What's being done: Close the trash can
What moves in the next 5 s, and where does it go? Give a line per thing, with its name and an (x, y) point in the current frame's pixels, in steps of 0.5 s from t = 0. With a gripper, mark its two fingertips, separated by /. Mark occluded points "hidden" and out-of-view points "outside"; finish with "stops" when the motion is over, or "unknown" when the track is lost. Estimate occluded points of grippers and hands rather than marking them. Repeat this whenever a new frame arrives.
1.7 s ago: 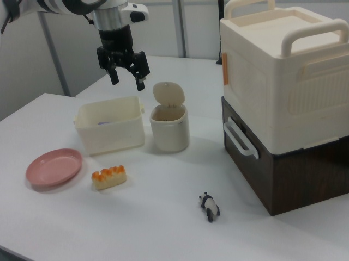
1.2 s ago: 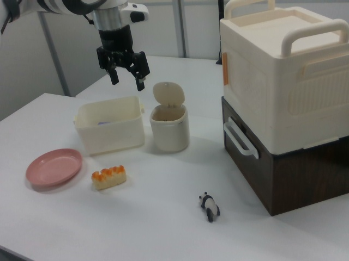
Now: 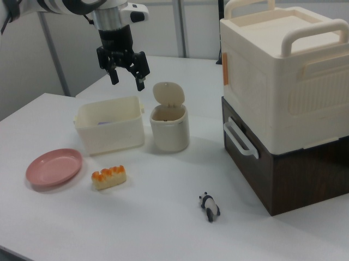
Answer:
gripper: (141, 89)/(118, 84) (141, 89)/(118, 84) (139, 90)/(119, 86) (142, 94)/(142, 94) (160, 85)/(160, 85) (170, 74)/(170, 74) (173, 80)/(173, 80) (173, 79)/(173, 79) (176, 77)/(176, 77) (172, 81)/(172, 81) (170, 82)/(170, 82)

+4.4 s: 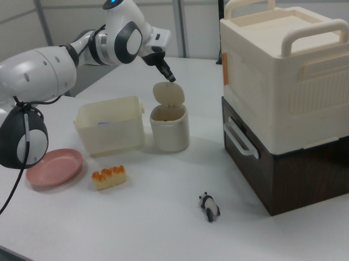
white trash can lid: (168, 94) (168, 94) (168, 95) (168, 98) (168, 101) (168, 106) (168, 108) (169, 111) stops
gripper: (174, 80)/(174, 80) (172, 81)/(171, 81) (166, 83)/(166, 83) (165, 88)/(165, 88) (167, 93)/(167, 93) (169, 104)/(169, 104) (169, 112)/(169, 112) (168, 117)/(168, 117) (169, 118)/(168, 118) (172, 105)/(172, 105) (156, 102)/(156, 102)

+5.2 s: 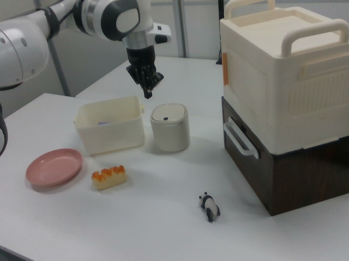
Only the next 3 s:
gripper: (149, 97)/(149, 97) (139, 94)/(137, 94) (146, 94)/(131, 89) (154, 80)/(129, 73) (151, 77)/(126, 71) (145, 79)/(120, 73) (143, 81)/(118, 74)

